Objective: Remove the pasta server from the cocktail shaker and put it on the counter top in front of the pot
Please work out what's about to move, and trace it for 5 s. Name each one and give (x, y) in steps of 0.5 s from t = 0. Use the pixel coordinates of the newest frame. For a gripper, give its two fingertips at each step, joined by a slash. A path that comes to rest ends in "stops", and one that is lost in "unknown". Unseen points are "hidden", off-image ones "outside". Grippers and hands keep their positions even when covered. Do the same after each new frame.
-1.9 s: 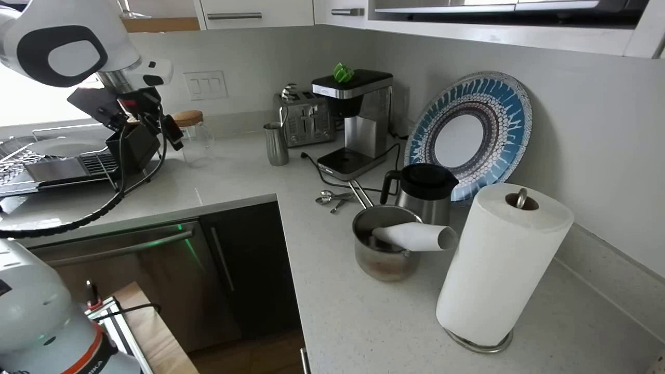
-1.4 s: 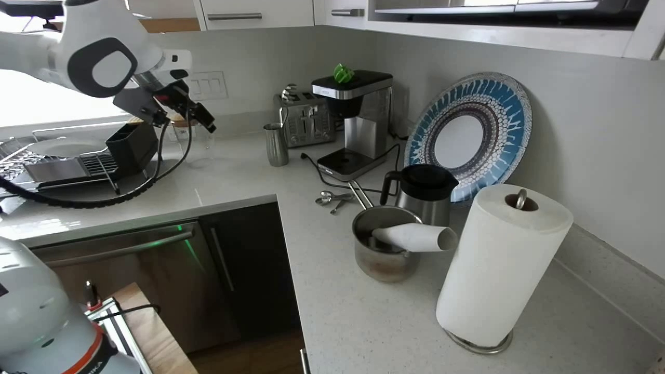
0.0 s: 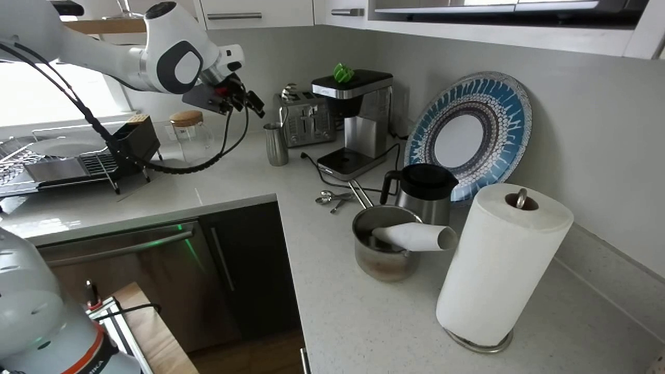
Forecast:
metal pasta server: (283, 118) (283, 118) (283, 118) (283, 118) (283, 118) (283, 118) (283, 118) (282, 119) (277, 109) (272, 89) (263, 77)
gripper: (263, 116)/(242, 110) (278, 100)/(258, 94) (287, 96)/(268, 91) (287, 89)/(268, 81) (293, 92)/(275, 82) (293, 95)/(281, 88) (287, 92)/(281, 89) (280, 85)/(280, 85) (276, 77)/(275, 77) (263, 50)/(262, 50) (255, 36)/(254, 35)

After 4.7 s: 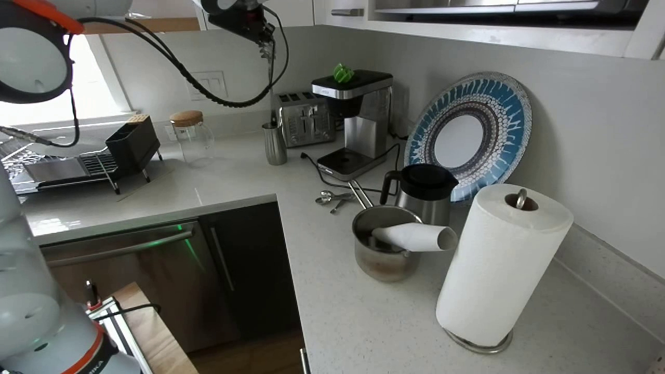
metal pasta server: (270, 81) (260, 75) (271, 96) (292, 132) (300, 168) (294, 204) (313, 225) (324, 228) (328, 233) (338, 247) (341, 261)
gripper: (261, 43)/(260, 42) (249, 35)/(249, 35) (246, 42)/(245, 42) (268, 83)/(267, 84) (285, 126)/(285, 127) (278, 156)/(277, 157) (298, 177)/(298, 178) (301, 180)/(301, 180) (295, 195)/(294, 195) (307, 208)/(307, 208) (314, 213)/(314, 214)

